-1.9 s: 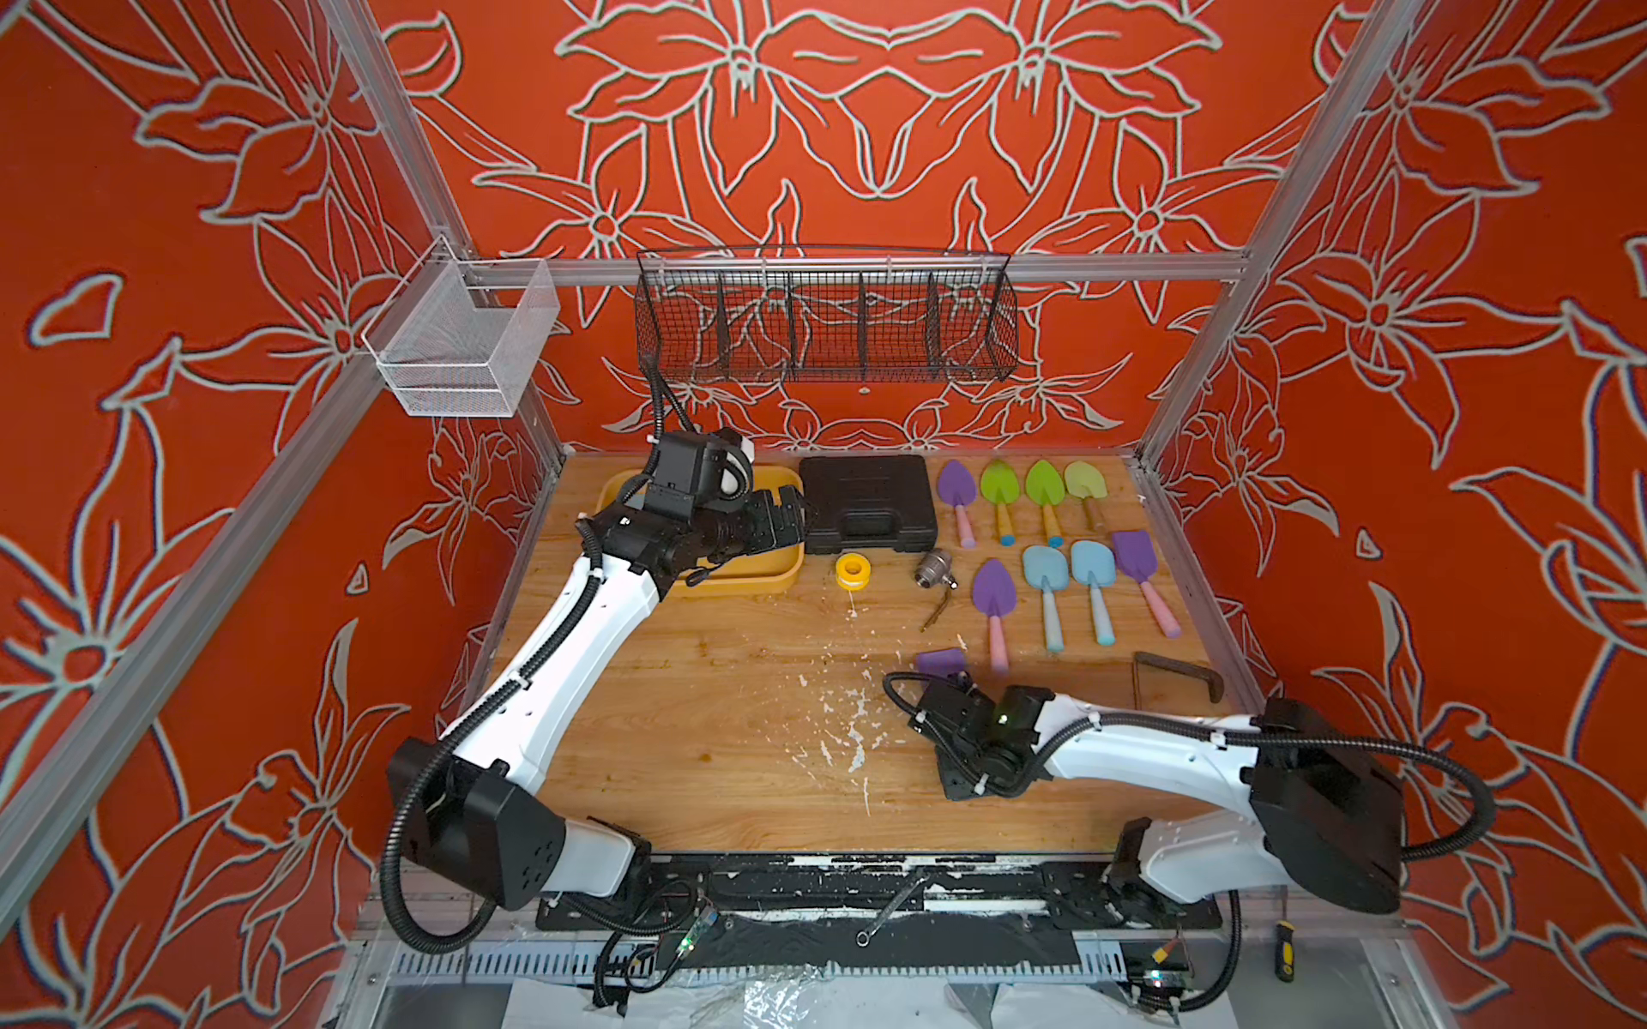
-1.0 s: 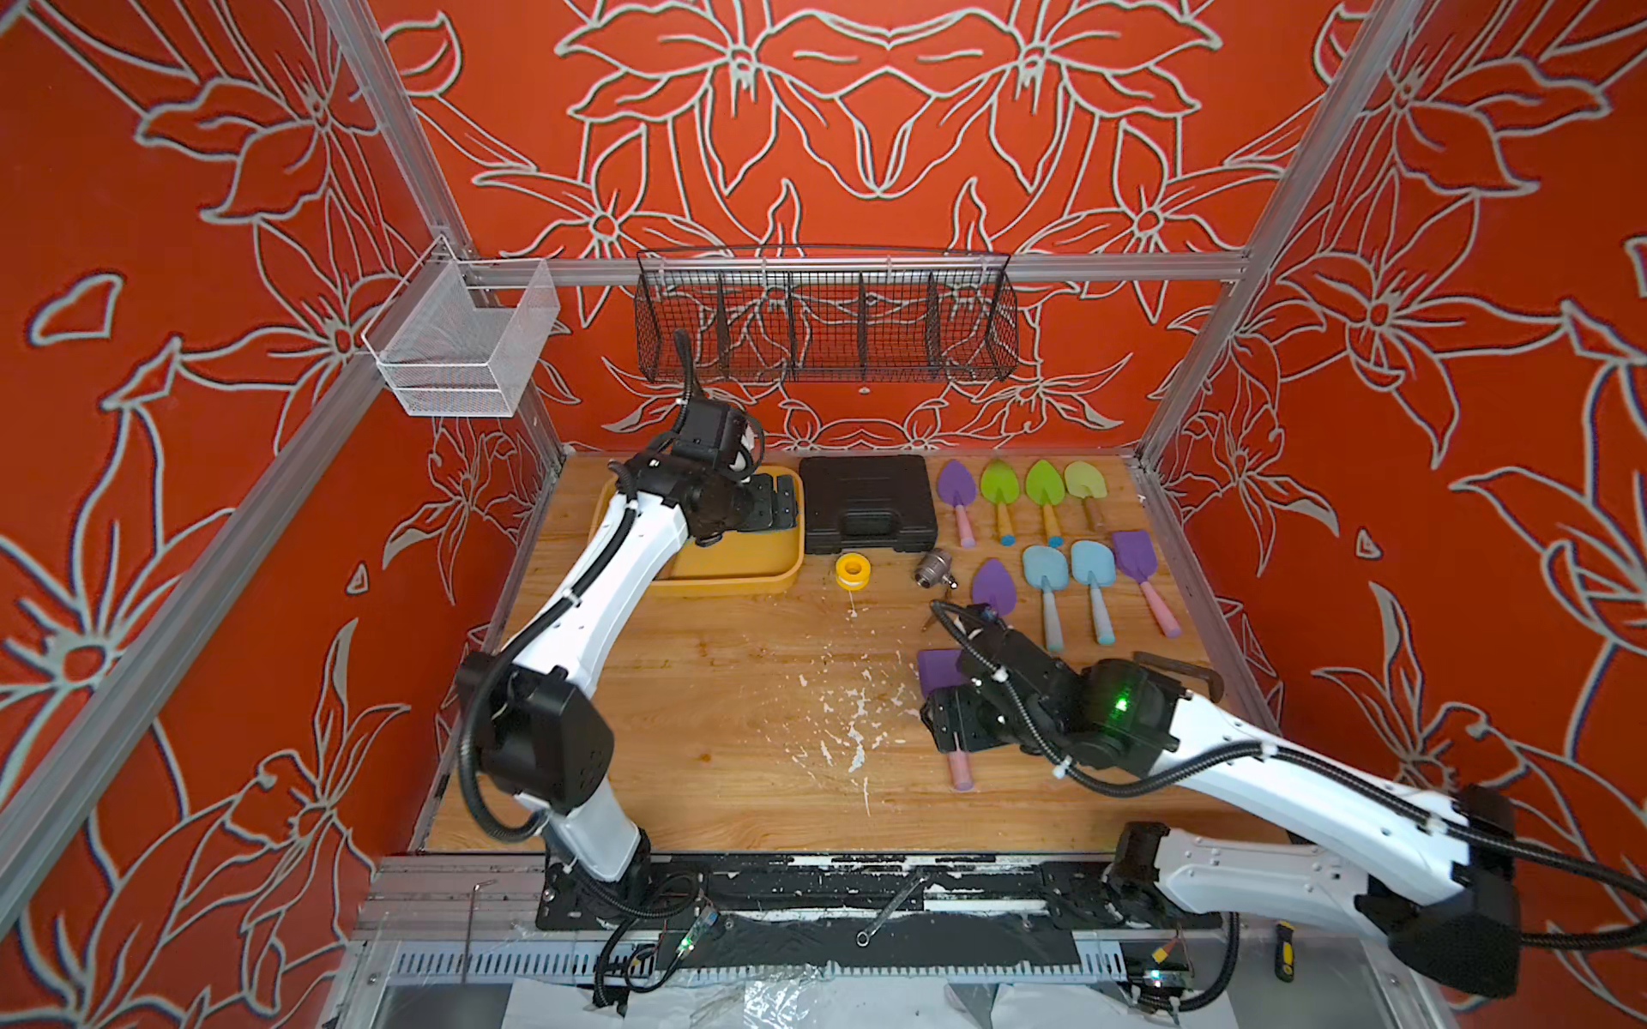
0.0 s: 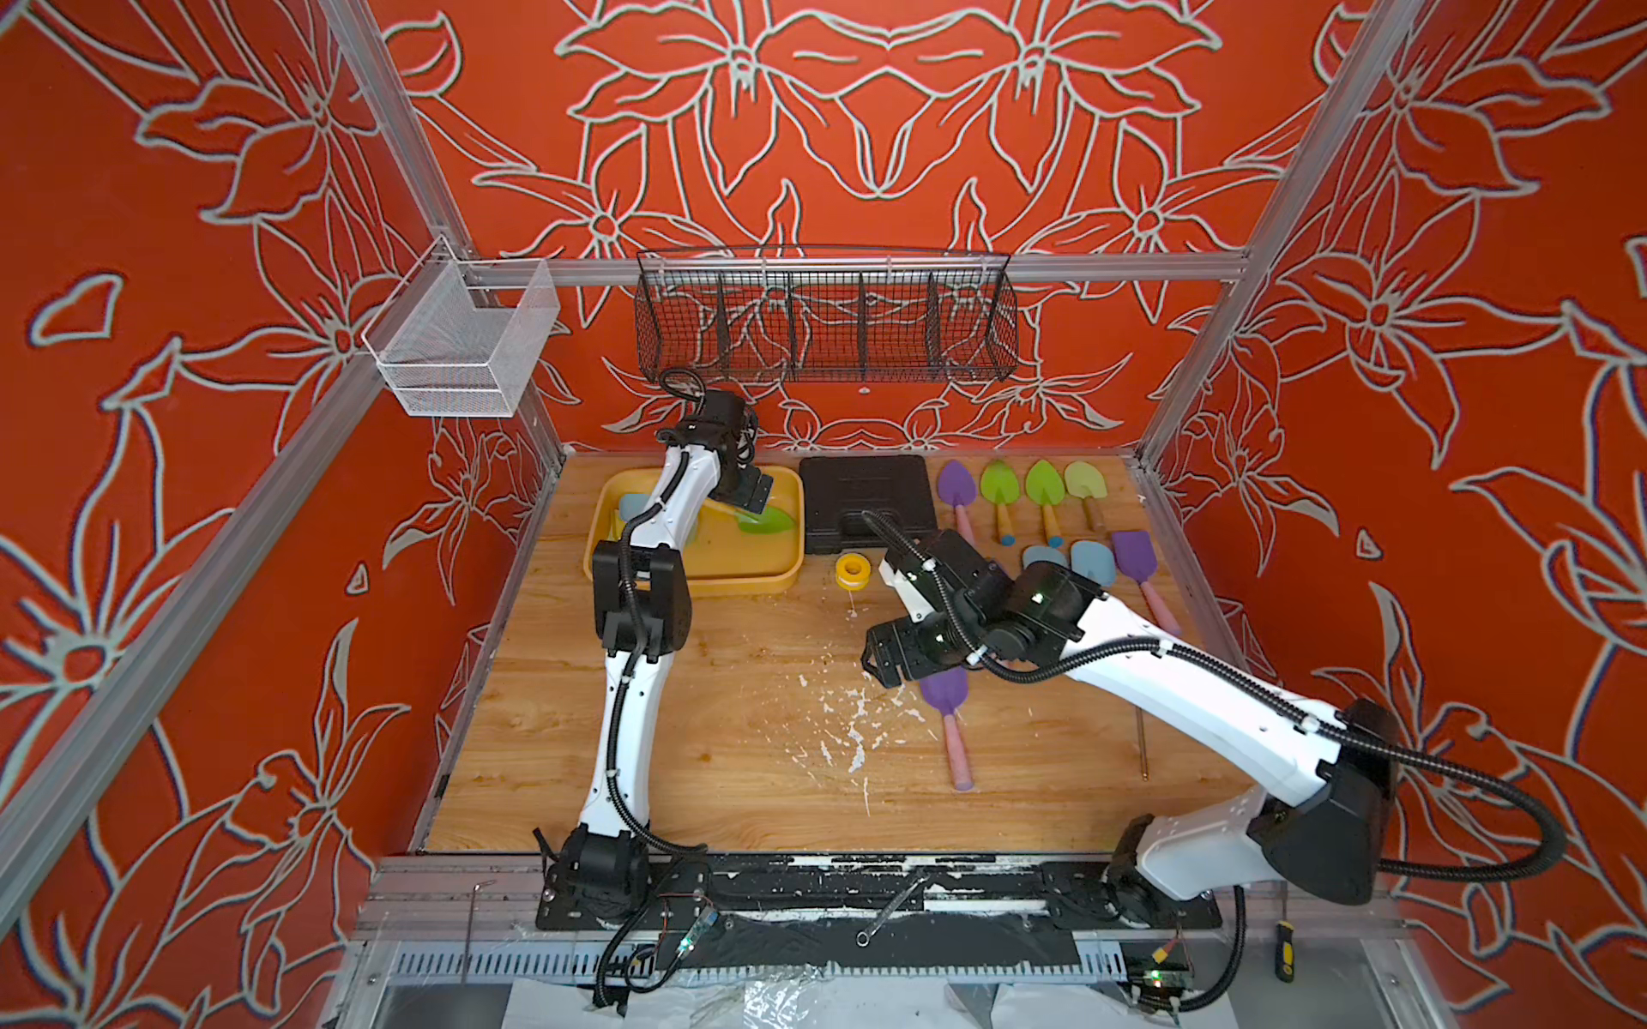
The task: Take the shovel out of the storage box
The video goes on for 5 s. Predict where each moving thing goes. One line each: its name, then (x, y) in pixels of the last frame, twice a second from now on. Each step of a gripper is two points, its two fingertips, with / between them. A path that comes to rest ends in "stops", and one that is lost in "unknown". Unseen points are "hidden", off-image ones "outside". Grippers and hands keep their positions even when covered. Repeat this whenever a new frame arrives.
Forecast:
green shovel with yellow handle: (741, 512) (741, 512) (744, 512) (742, 508) (741, 507) (733, 513) (708, 531) stops
left gripper: (757, 514)/(772, 481) (746, 535)/(762, 504) (746, 518)/(752, 487) (750, 502)/(753, 471) (753, 495)/(754, 463) (750, 504)/(753, 473) (743, 516)/(746, 485) (733, 524)/(731, 491) (731, 538)/(728, 505) (720, 540)/(730, 520) (718, 525)/(733, 509)
right gripper: (878, 682)/(867, 641) (875, 679)/(865, 638) (875, 684)/(865, 640) (875, 686)/(865, 642) (871, 686)/(861, 643) (867, 684)/(856, 643) (865, 682)/(853, 641) (865, 680)/(852, 638) (869, 675)/(854, 636) (881, 672)/(866, 633) (900, 645)/(887, 608)

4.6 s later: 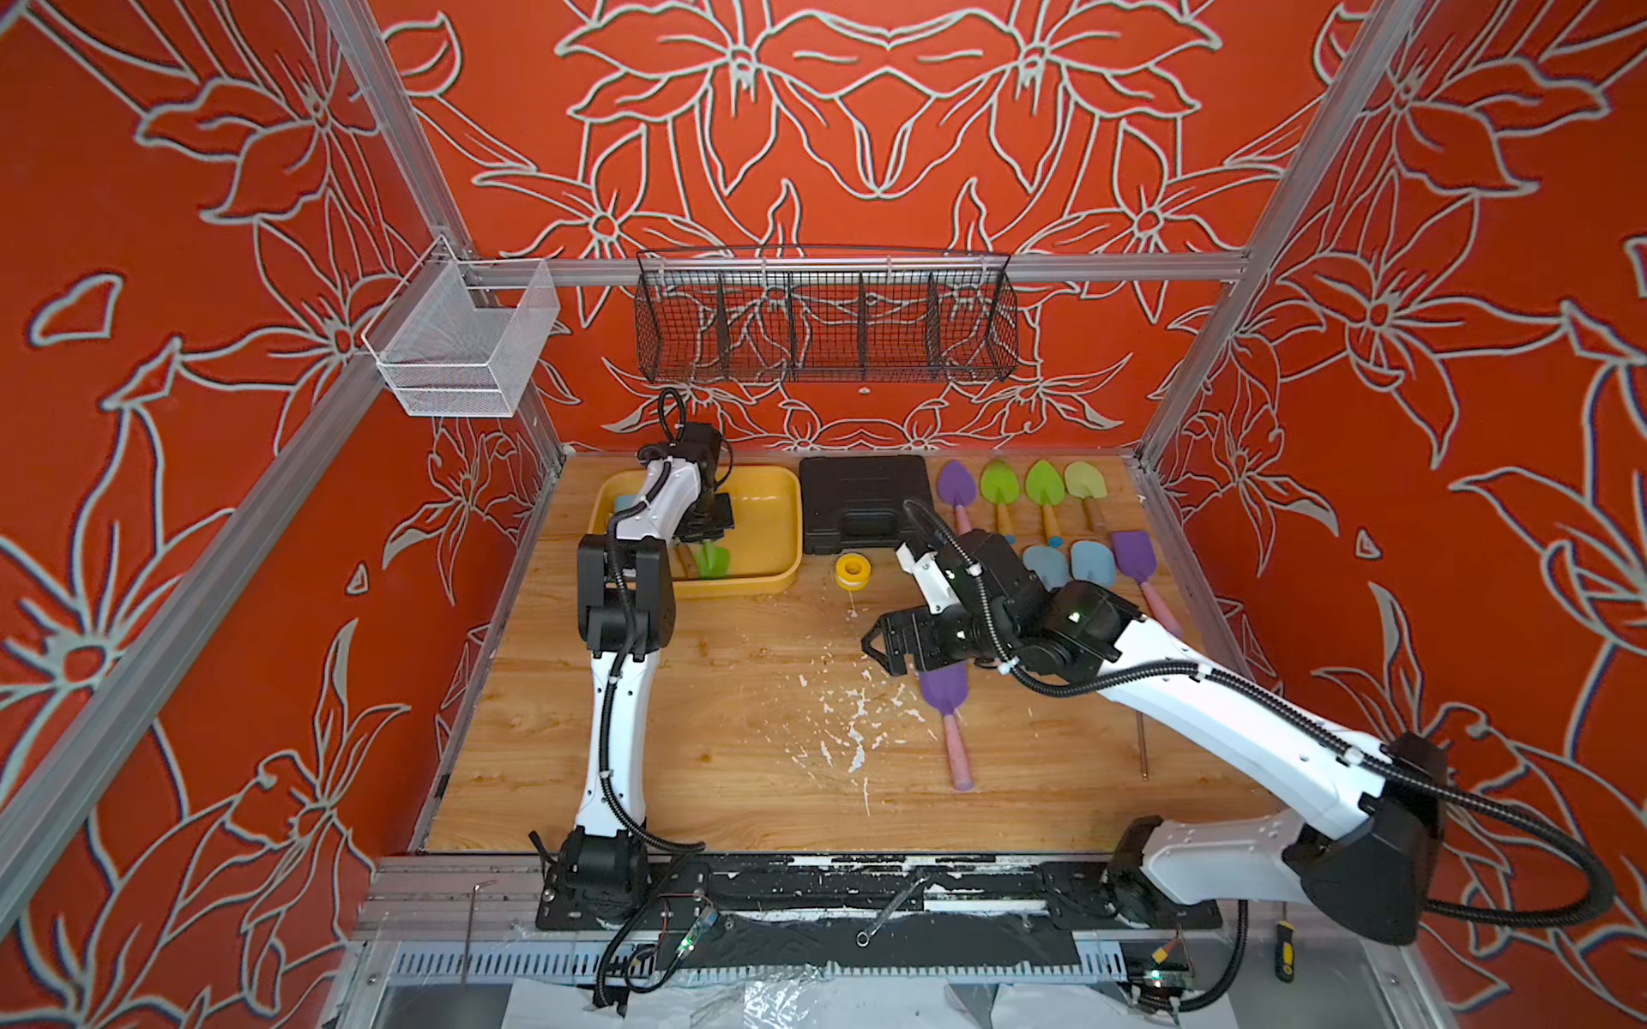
green shovel with yellow handle: (710, 535) (710, 530) (723, 504) (788, 508) (827, 527) (842, 535) (860, 522) (877, 509) (881, 500) (862, 496) (865, 545)
left gripper: (718, 540)/(731, 522) (718, 522)/(733, 507) (731, 491)/(746, 478) (794, 509)/(807, 489) (830, 532)/(844, 510) (844, 545)/(858, 521) (841, 541)/(853, 517) (838, 537)/(847, 512) (830, 530)/(837, 506) (813, 517)/(821, 496) (818, 527)/(818, 512)
right gripper: (883, 671)/(867, 633) (903, 641)/(890, 605) (916, 576)/(903, 538) (908, 502)/(901, 468) (880, 496)/(876, 466) (885, 498)/(882, 476) (909, 495)/(905, 475) (933, 491)/(928, 474) (947, 492)/(943, 476) (947, 499)/(944, 484) (921, 581)/(914, 566)

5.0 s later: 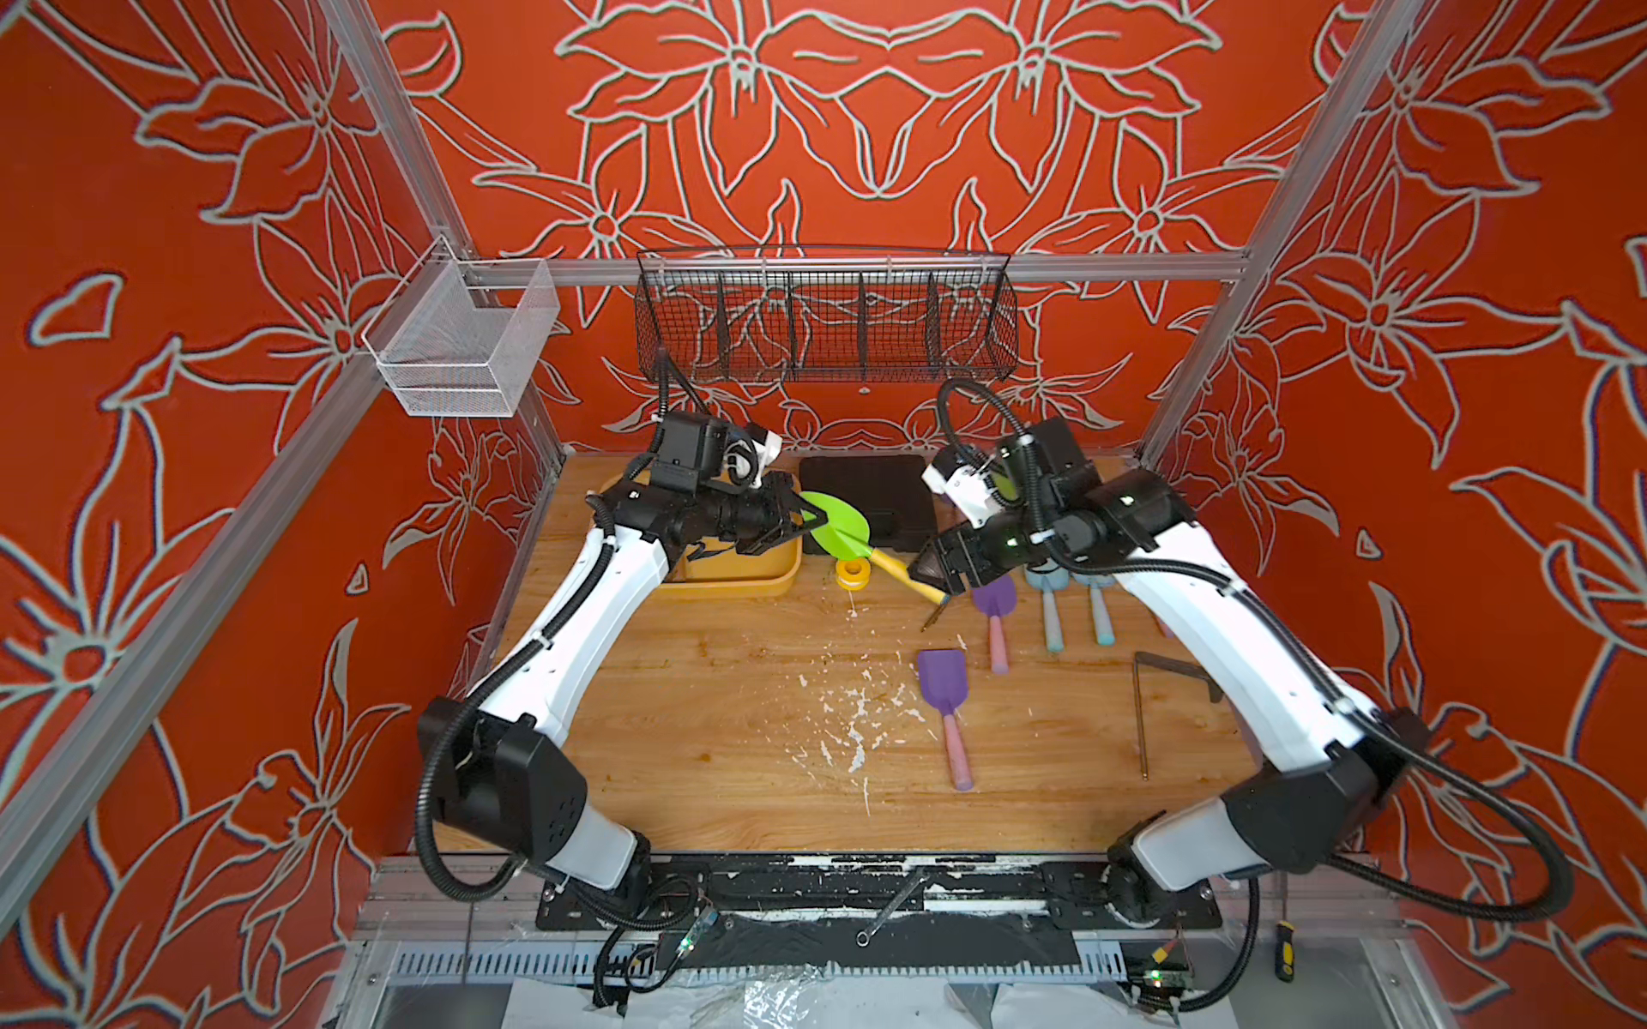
green shovel with yellow handle: (865, 545) (862, 553) (911, 635) (883, 686) (880, 698) stops
left gripper: (818, 527)/(818, 512) (831, 530)/(831, 514) (752, 502)/(735, 472) (724, 504)/(706, 463) (723, 515)/(703, 474) (720, 509)/(703, 468) (715, 499)/(703, 458) (648, 520)/(677, 504) (633, 527)/(667, 517) (631, 535)/(657, 529) (629, 544)/(649, 541)
right gripper: (921, 581)/(914, 566) (903, 615)/(890, 605) (923, 696)/(935, 686) (884, 741)/(904, 735) (870, 748)/(894, 747) (863, 721)/(872, 704) (857, 687)/(847, 648) (875, 679)/(865, 638) (890, 689)/(880, 648) (903, 681)/(893, 640) (914, 670)/(904, 631)

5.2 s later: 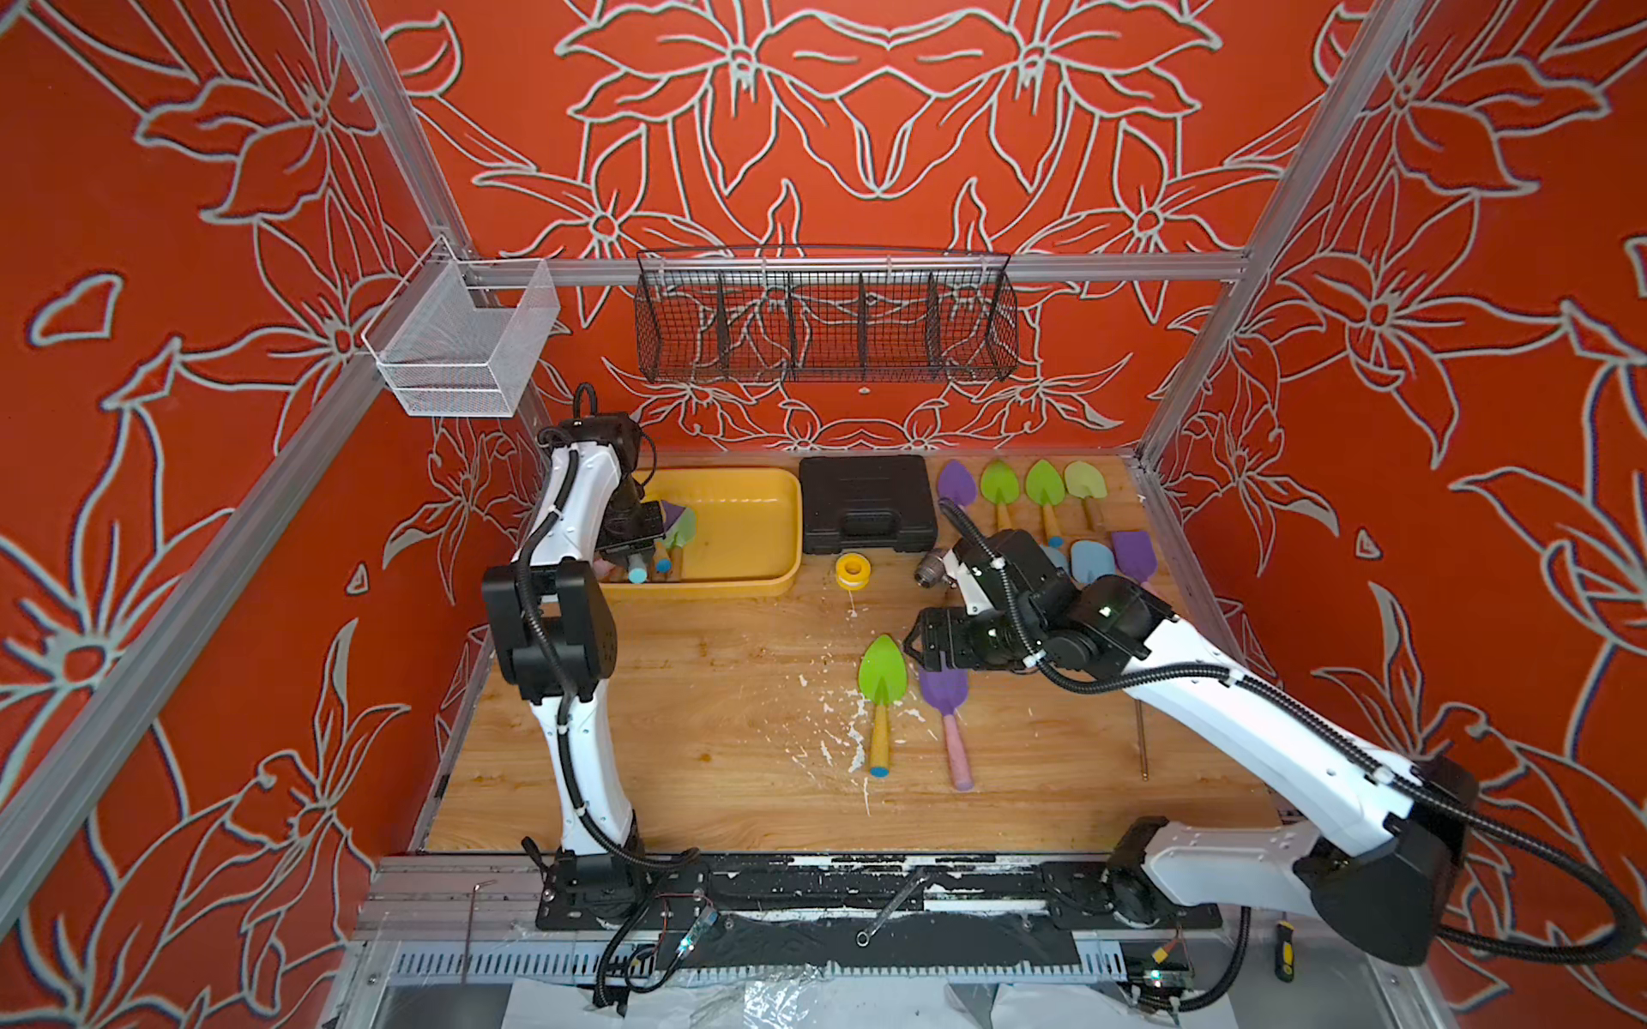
light blue shovel: (636, 538) (699, 596) (763, 653) (815, 701) stops
yellow square shovel: (651, 530) (651, 530) (651, 530) (651, 530) (651, 530) (651, 530) (651, 530) (651, 530) (655, 526) (654, 527) (701, 562)
left gripper: (628, 548)/(646, 545) (691, 619)/(710, 617) (755, 689)/(775, 689) (807, 747)/(828, 747) (803, 751)/(836, 747) (764, 682)/(812, 668) (688, 577)/(730, 558) (646, 552)/(682, 533) (654, 546)/(675, 536) (652, 547)/(670, 540) (688, 612)/(706, 610)
right gripper: (919, 666)/(908, 628) (932, 652)/(919, 616) (944, 637)/(930, 604) (955, 625)/(940, 594) (959, 626)/(943, 595) (960, 628)/(944, 597) (954, 626)/(939, 595) (930, 617)/(919, 585) (907, 600)/(899, 567) (903, 591)/(895, 557) (914, 583)/(906, 552)

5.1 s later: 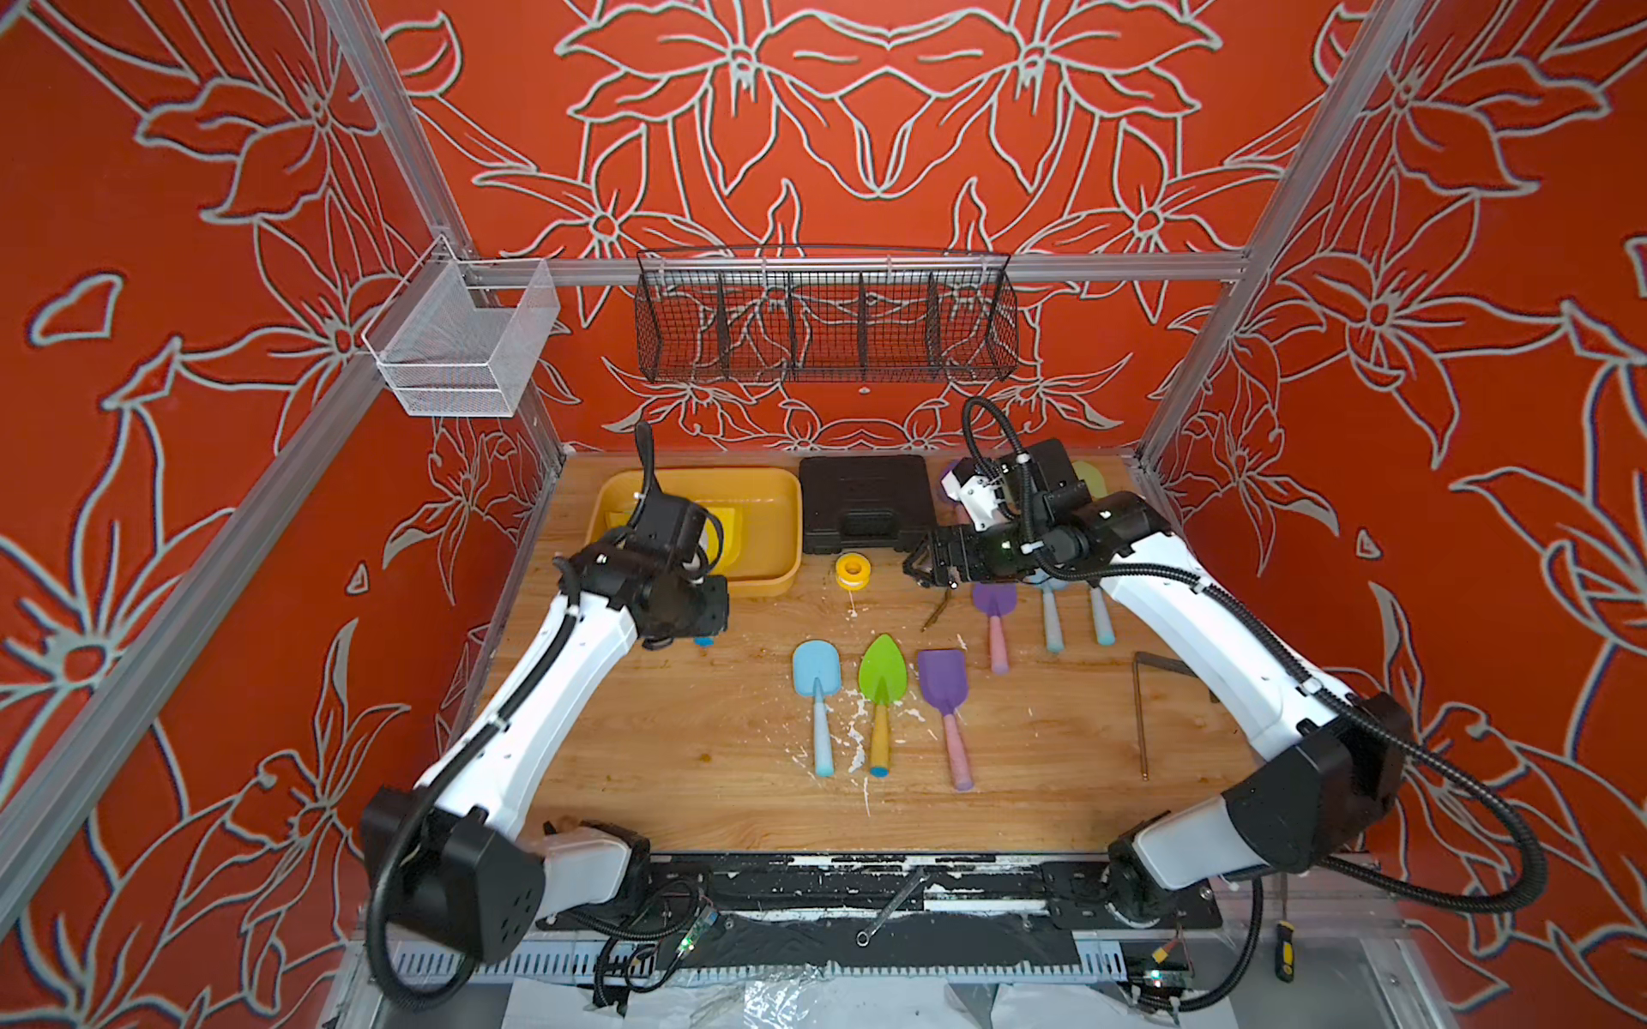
yellow square shovel: (713, 571) (725, 630) (736, 689) (747, 710) stops
left gripper: (697, 628)/(715, 628) (708, 688)/(726, 688) (719, 748)/(737, 748) (729, 771)/(747, 771) (740, 764)/(760, 764) (732, 754)/(774, 746) (683, 663)/(729, 651) (632, 567)/(674, 556) (615, 536)/(652, 528) (620, 541)/(654, 532) (629, 547)/(650, 543)

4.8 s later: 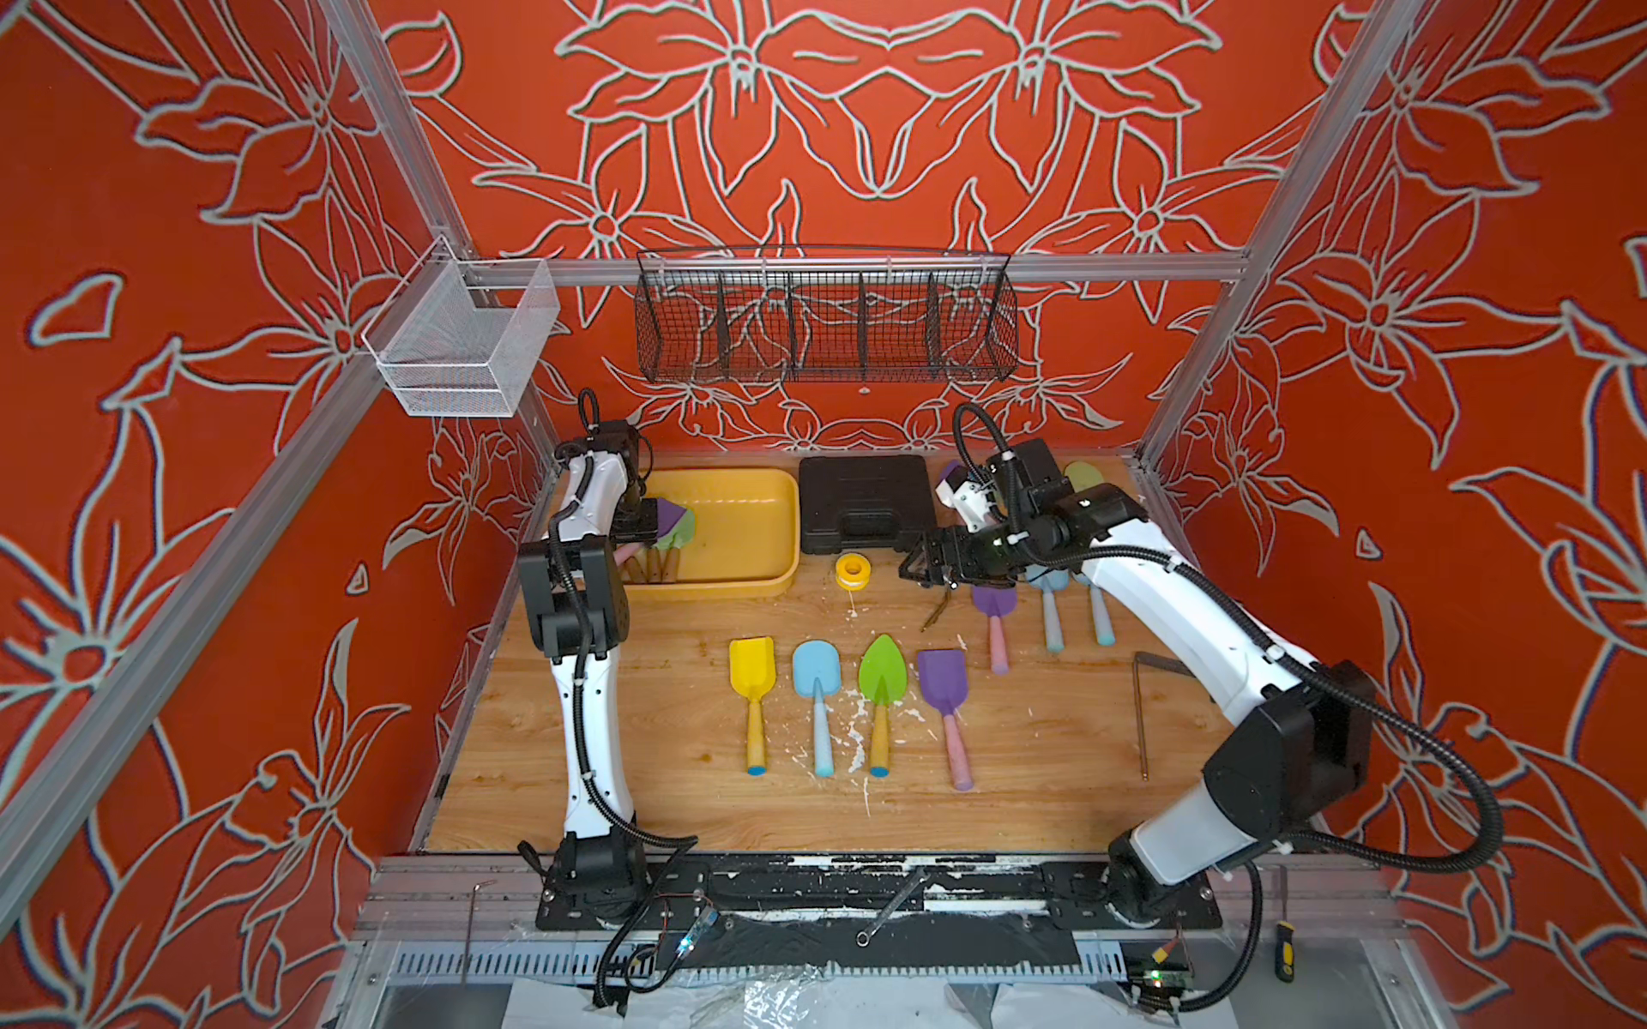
purple square shovel with pink handle: (643, 535) (636, 539) (644, 547) (689, 609) (685, 698) (686, 705) stops
left gripper: (623, 545)/(654, 535) (629, 546)/(647, 544) (636, 557)/(654, 557) (676, 639)/(695, 639) (675, 737)/(696, 736) (680, 740)/(701, 739) (682, 745)/(707, 740) (667, 750)/(716, 736) (674, 677)/(726, 656) (667, 594)/(714, 574) (659, 545)/(703, 527)

